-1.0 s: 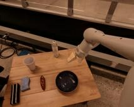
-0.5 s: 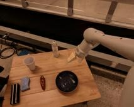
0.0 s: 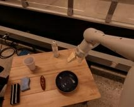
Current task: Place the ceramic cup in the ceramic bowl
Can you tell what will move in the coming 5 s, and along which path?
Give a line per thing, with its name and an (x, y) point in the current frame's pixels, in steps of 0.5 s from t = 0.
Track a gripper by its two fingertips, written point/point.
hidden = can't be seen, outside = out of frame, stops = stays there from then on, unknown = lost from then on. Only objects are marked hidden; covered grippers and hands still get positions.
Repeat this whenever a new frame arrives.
robot's right gripper: (67, 63)/(78, 62) (67, 63)/(78, 62) (67, 62)/(78, 62) (65, 62)/(76, 61) (63, 61)/(74, 60) (60, 60)/(71, 59) (57, 59)/(68, 58) (54, 59)/(65, 57) (52, 58)/(63, 57) (47, 57)/(59, 56) (40, 57)/(52, 54)

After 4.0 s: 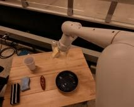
robot's right gripper: (52, 58)/(63, 57) (47, 57)/(59, 56) (40, 57)/(52, 54) (36, 56)/(48, 54) (37, 52)/(48, 50) (35, 53)/(46, 52) (29, 53)/(40, 51) (27, 54)/(38, 52) (26, 55)/(38, 53) (28, 60)/(39, 59) (28, 63)/(38, 63)

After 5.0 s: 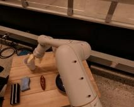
white cup: (30, 63) (32, 63) (34, 63) (35, 64) (37, 64) (39, 64) (41, 64) (42, 64) (44, 64) (46, 64) (48, 64)
robot's right gripper: (28, 63)/(38, 63) (27, 64)/(36, 64) (27, 64)/(34, 64) (28, 62)/(30, 62) (28, 61)/(30, 61) (30, 60)/(32, 60) (36, 61)/(37, 60) (42, 60)/(43, 60) (47, 60)/(48, 60) (51, 63)/(52, 63) (53, 64)/(55, 64)

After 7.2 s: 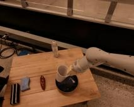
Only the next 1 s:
white cup: (62, 73) (62, 75) (62, 76)

